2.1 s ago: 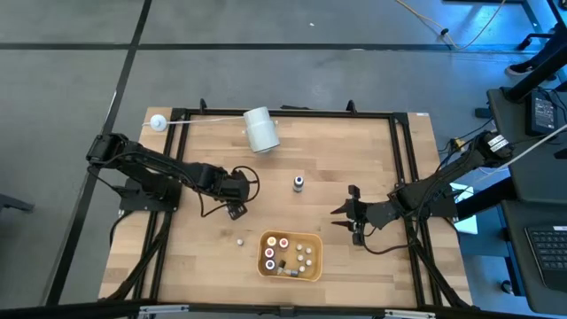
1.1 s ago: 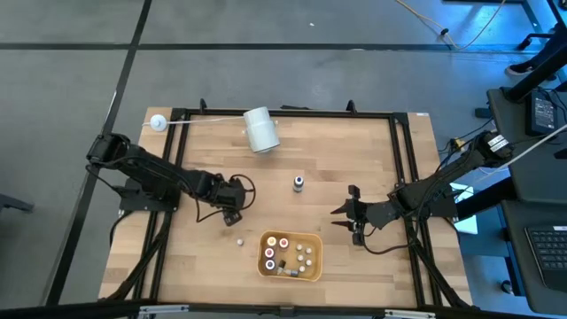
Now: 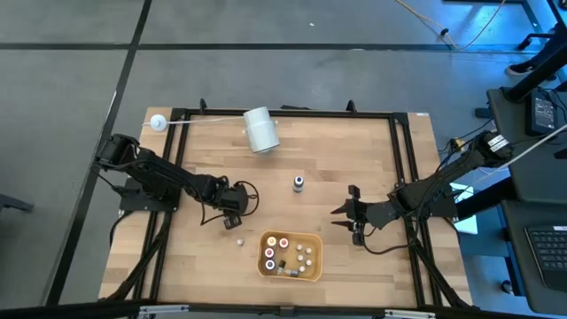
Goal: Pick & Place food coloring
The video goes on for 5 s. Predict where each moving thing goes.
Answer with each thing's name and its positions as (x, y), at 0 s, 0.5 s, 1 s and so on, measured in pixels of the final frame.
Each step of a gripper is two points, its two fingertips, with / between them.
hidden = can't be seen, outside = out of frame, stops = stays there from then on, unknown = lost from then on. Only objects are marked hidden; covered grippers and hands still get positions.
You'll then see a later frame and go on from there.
robot's left gripper: (235, 203)/(237, 208) (241, 201)/(242, 204) (286, 217)/(286, 221) (302, 262)/(301, 266) (299, 271)/(298, 276) (298, 268)/(297, 274) (298, 269)/(296, 275) (298, 268)/(296, 275) (291, 266)/(289, 275) (261, 238)/(260, 247) (255, 235)/(254, 244)

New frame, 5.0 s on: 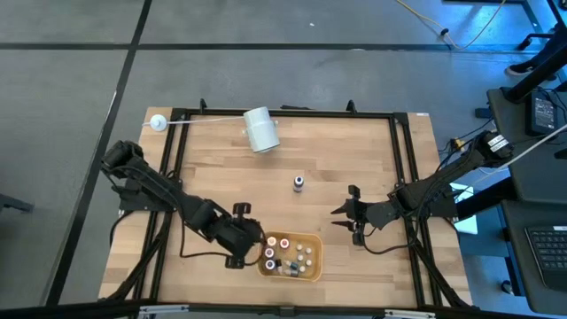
robot's left gripper: (255, 235)/(254, 244) (245, 235)/(245, 243) (242, 239)/(241, 247) (242, 240)/(241, 248) (241, 243)/(241, 247) (258, 237)/(258, 242) (290, 249)/(289, 254) (296, 269)/(295, 274) (294, 271)/(292, 277) (296, 267)/(295, 273) (299, 266)/(298, 272)

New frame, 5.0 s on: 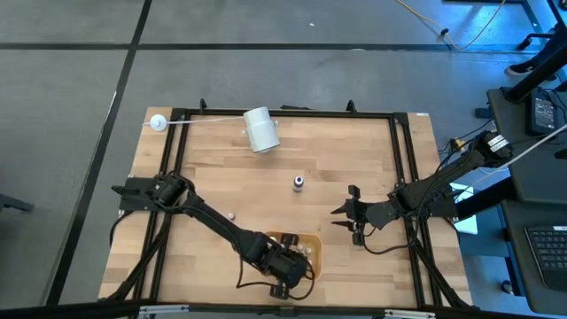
robot's left gripper: (299, 266)/(298, 272) (300, 268)/(299, 274) (299, 269)/(298, 275) (297, 267)/(295, 276) (293, 241)/(291, 251) (257, 214)/(254, 223) (241, 192)/(240, 201) (241, 183)/(242, 192) (238, 171)/(240, 178) stops
robot's right gripper: (331, 222)/(331, 214) (331, 222)/(331, 214) (331, 222)/(331, 214) (331, 223)/(331, 214) (325, 220)/(325, 211) (325, 221)/(324, 209) (325, 227)/(323, 210) (309, 197)/(311, 184) (303, 186)/(306, 174) stops

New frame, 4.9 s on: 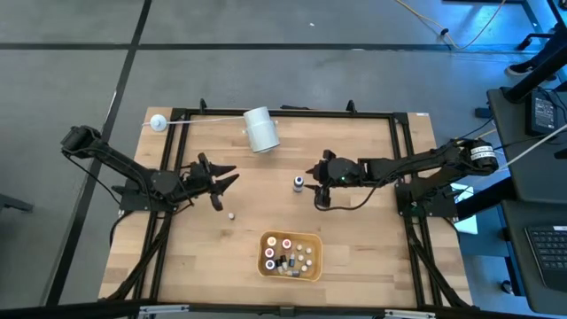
large blue bottle with white cap: (298, 183) (298, 183) (298, 183) (297, 185) (297, 187) (302, 231) (294, 254) (291, 254) stops
robot's right gripper: (304, 185)/(306, 173) (305, 185)/(306, 172) (299, 188)/(300, 175) (296, 185)/(297, 176) (295, 188)/(296, 181) (305, 234)/(304, 226) (293, 258)/(291, 250) (290, 258)/(288, 250) (290, 257)/(289, 249) (289, 258)/(286, 242) (289, 256)/(287, 243)

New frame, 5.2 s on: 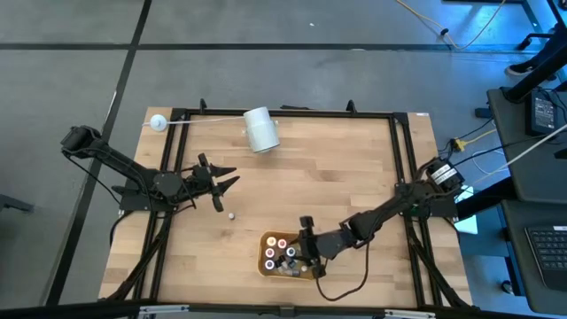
robot's right gripper: (291, 258)/(289, 245) (291, 256)/(289, 249) (292, 256)/(291, 248) (294, 259)/(292, 249) (294, 260)/(291, 245) (291, 261)/(288, 246) (289, 258)/(287, 249) (290, 247)/(289, 239) (291, 250)/(290, 241) (291, 252)/(290, 239) (298, 244)/(296, 228)

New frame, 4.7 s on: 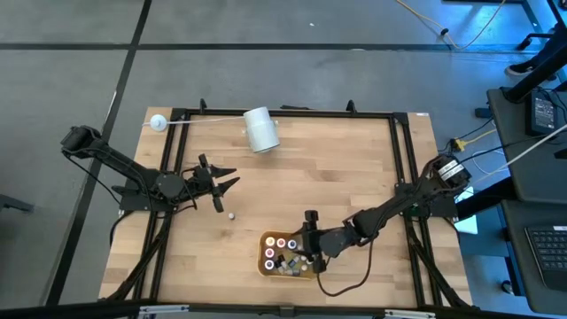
robot's left gripper: (237, 170)/(240, 178) (238, 173)/(241, 179) (244, 194)/(244, 202) (240, 205)/(242, 212) (236, 210)/(238, 217) (232, 213)/(234, 220) (232, 215)/(233, 222) (232, 217)/(233, 220) (250, 212)/(251, 215) (287, 247)/(286, 250) (292, 266)/(291, 270)
robot's right gripper: (293, 252)/(291, 236) (311, 241)/(310, 225) (331, 226)/(331, 210) stops

